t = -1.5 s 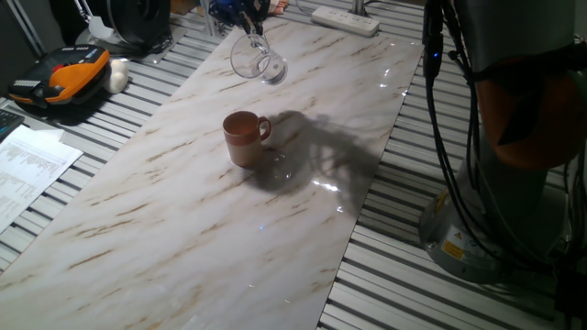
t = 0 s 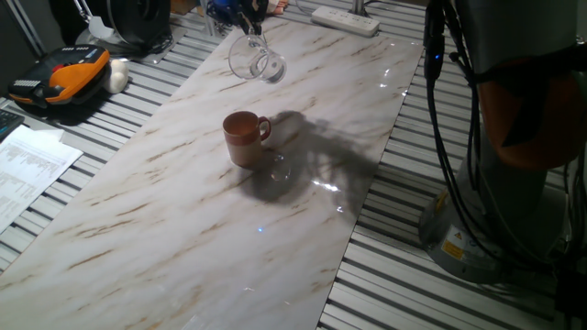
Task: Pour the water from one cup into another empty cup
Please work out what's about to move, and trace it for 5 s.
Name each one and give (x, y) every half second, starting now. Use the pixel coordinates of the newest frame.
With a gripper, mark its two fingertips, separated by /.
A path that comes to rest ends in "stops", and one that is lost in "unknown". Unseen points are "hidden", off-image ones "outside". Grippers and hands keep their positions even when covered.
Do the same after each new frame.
clear glass cup: (258, 61) (255, 63) (252, 66) (249, 68) (248, 69) (249, 69) (249, 69) (249, 69) stops
gripper: (249, 33)/(257, 31) (246, 34)/(254, 33) (243, 38)/(250, 37) (240, 41)/(248, 40) (239, 41)/(247, 40) (240, 41)/(247, 39) (240, 40)/(247, 39) (239, 40)/(246, 39) stops

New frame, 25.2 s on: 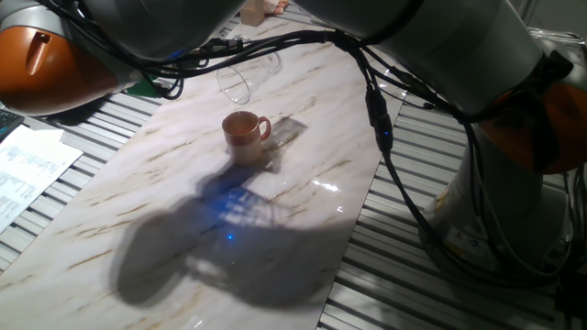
clear glass cup: (249, 74) (249, 74) (249, 74) (250, 74) (250, 74) (249, 73) (246, 72) (240, 75) (237, 75) stops

